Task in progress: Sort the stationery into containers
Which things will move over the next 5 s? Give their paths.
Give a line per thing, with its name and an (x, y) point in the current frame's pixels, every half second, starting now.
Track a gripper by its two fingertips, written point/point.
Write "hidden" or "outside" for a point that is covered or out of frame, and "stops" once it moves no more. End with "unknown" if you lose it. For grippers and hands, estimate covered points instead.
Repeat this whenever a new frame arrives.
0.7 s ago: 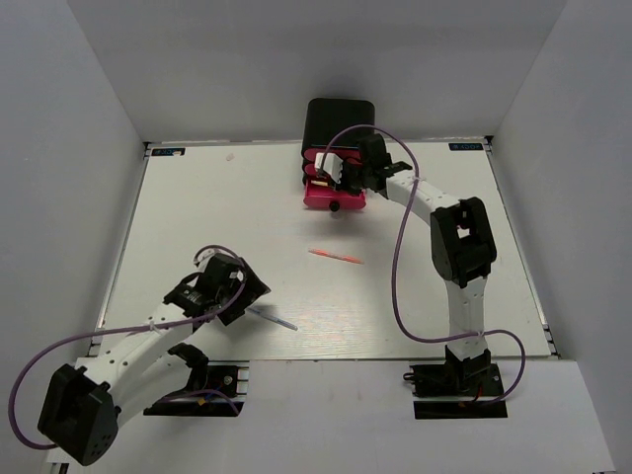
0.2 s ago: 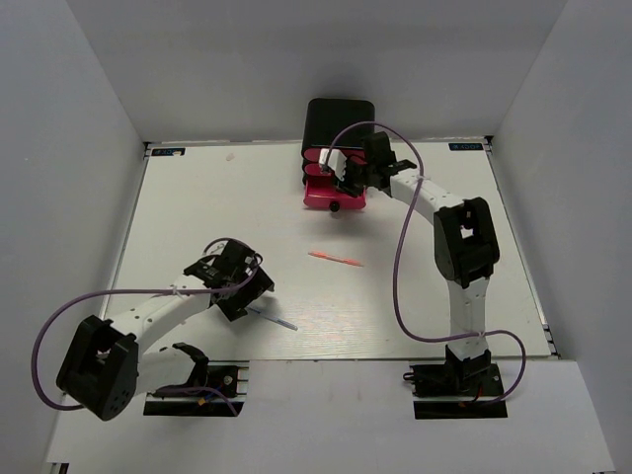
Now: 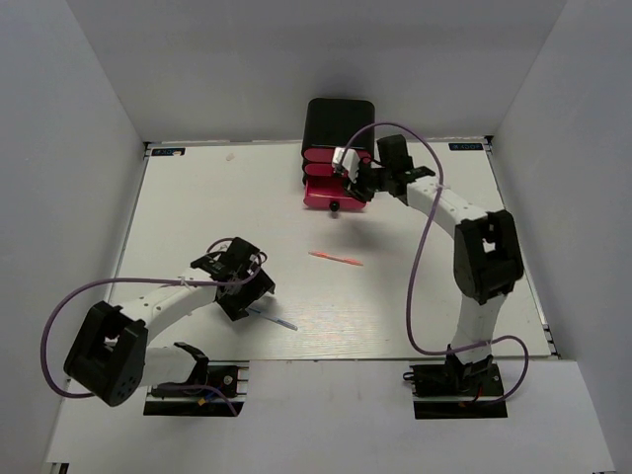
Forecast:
blue and white pen: (273, 318) (279, 314) (295, 277) (324, 202) (333, 184) (337, 180) (337, 185) stops
robot's left gripper: (248, 312)/(271, 293) (264, 308)/(267, 306) (280, 270)/(281, 269) (314, 192)/(315, 191) (322, 172)/(323, 170) (323, 175)/(323, 174) (322, 185)/(324, 179) (319, 186)/(327, 171) (272, 231)/(290, 215) (244, 265)/(263, 249) (240, 279)/(260, 262)
robot's right gripper: (342, 194)/(344, 185) (351, 215)/(354, 205) (361, 239)/(372, 214) (384, 239)/(384, 239) (391, 245)/(391, 245) (393, 245)/(393, 244) (388, 250)/(393, 243) (375, 250)/(381, 232) (353, 261)/(353, 241) (345, 269)/(343, 255) (346, 254)/(346, 254)

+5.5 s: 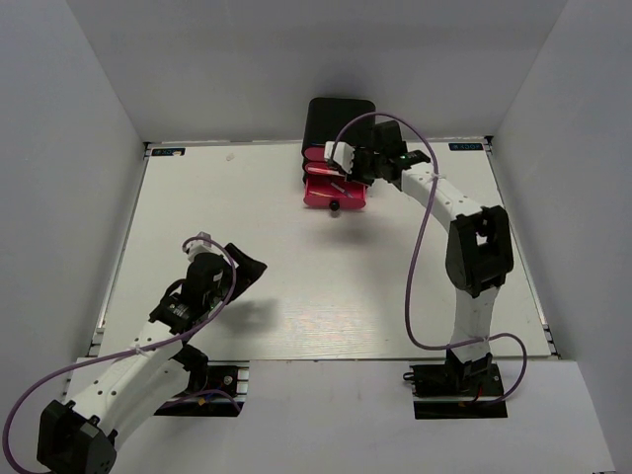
orange pen: (332, 172) (333, 187) (335, 189) (335, 190) (335, 189) (335, 187) hidden hidden hidden hidden hidden
pink drawer with black knob: (335, 195) (335, 195) (335, 195) (335, 195) (335, 194) (335, 192) (336, 186) (337, 180) stops
robot's left gripper: (245, 281)/(264, 265) (249, 282)/(269, 265) (288, 253)/(290, 251) (322, 223)/(327, 216) (327, 215)/(331, 207) (330, 208)/(334, 200) (333, 199)/(336, 191) (333, 191)/(336, 183) (334, 188)/(338, 176) (325, 209)/(329, 198) (306, 230)/(317, 222)
robot's right gripper: (346, 175)/(346, 174) (345, 189)/(346, 182) (350, 182)/(350, 182) (364, 206)/(371, 196) (373, 214)/(380, 203) (374, 220)/(381, 210) (375, 222)/(382, 212) (378, 226)/(384, 216) (380, 226)/(388, 216) (382, 234)/(390, 222) (383, 244)/(401, 222)

